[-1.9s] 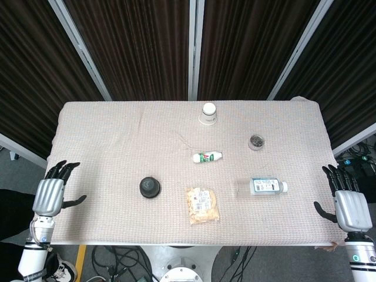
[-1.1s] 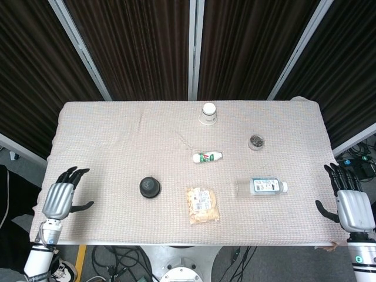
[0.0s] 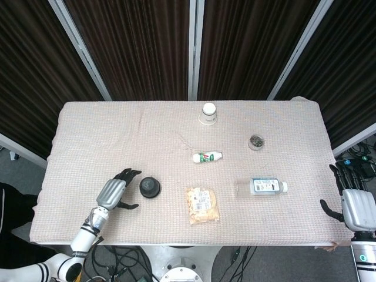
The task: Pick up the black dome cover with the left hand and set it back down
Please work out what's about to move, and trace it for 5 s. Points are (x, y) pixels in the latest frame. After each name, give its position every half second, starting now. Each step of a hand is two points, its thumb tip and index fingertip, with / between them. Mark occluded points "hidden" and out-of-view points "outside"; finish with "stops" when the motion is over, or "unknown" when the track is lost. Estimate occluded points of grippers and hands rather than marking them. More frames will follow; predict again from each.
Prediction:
black dome cover: (150, 187) (150, 187) (150, 187) (150, 187) (150, 187) (150, 187) (154, 182) (159, 154) (152, 151) (155, 140) (149, 140)
black round base with white dice: (150, 189) (150, 189) (150, 189) (150, 189) (150, 189) (150, 189) (154, 184) (160, 156) (153, 153) (156, 142) (149, 141)
left robot hand: (138, 205)/(141, 172) (146, 203)/(149, 170) (149, 203)/(153, 171) (152, 202)/(155, 170) (153, 200)/(156, 168) (153, 199)/(157, 168) (156, 196)/(161, 172) (160, 169)/(167, 143) (153, 165)/(159, 139) (158, 154)/(162, 128) (151, 154)/(156, 128)

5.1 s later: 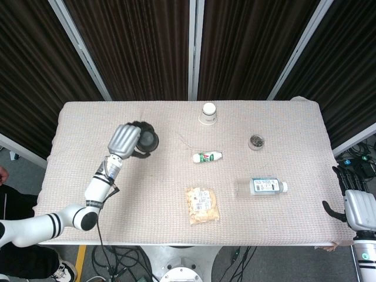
black dome cover: (147, 140) (153, 164) (179, 190) (162, 164) (146, 146) (149, 154) (154, 162) (155, 156) (148, 156) (156, 170) (136, 161)
black round base with white dice: (147, 142) (153, 167) (180, 193) (163, 166) (146, 148) (149, 156) (155, 164) (156, 158) (149, 158) (157, 173) (136, 164)
left robot hand: (149, 155)/(154, 129) (153, 179)/(160, 156) (177, 207)/(189, 180) (162, 178)/(170, 154) (148, 160)/(152, 136) (150, 168)/(155, 143) (155, 177)/(162, 152) (157, 170)/(162, 145) (150, 171)/(155, 146) (158, 185)/(164, 160) (139, 174)/(142, 150)

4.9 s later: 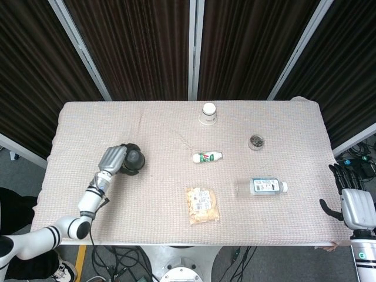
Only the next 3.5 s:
black dome cover: (134, 159) (142, 169) (147, 176) (147, 176) (146, 170) (138, 159) stops
black round base with white dice: (135, 162) (143, 171) (148, 178) stops
left robot hand: (137, 172)/(140, 149) (145, 182)/(149, 155) (147, 188)/(154, 158) (145, 187)/(153, 156) (143, 182)/(151, 151) (137, 171)/(141, 139) (130, 169)/(133, 135) (117, 169)/(117, 135)

